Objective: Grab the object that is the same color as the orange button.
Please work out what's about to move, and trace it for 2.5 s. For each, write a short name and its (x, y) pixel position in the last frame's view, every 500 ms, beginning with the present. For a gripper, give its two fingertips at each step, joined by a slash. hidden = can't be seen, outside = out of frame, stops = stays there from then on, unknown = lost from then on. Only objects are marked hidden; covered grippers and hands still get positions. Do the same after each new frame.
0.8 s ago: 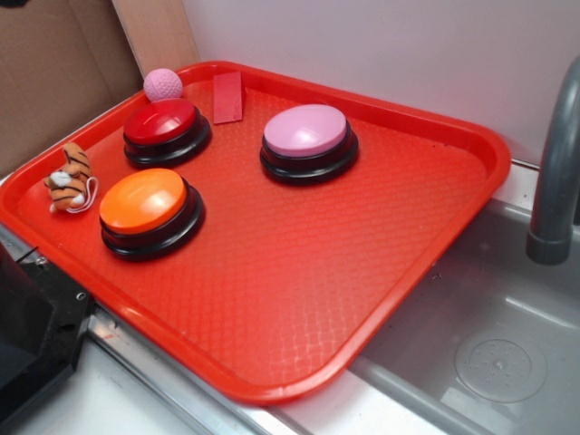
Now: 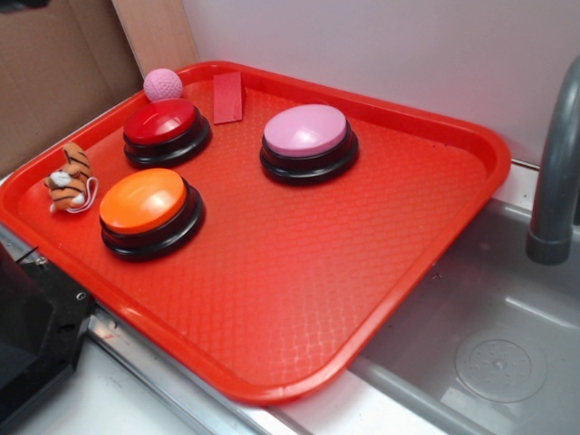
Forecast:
small orange plush tiger: (71, 179) (71, 179) (71, 179) (70, 180) (67, 161) (64, 142)
robot's right gripper: outside outside/(63, 59) (12, 139)/(79, 119) (48, 180)/(108, 164) (65, 187)/(105, 175) (74, 123)/(111, 115)

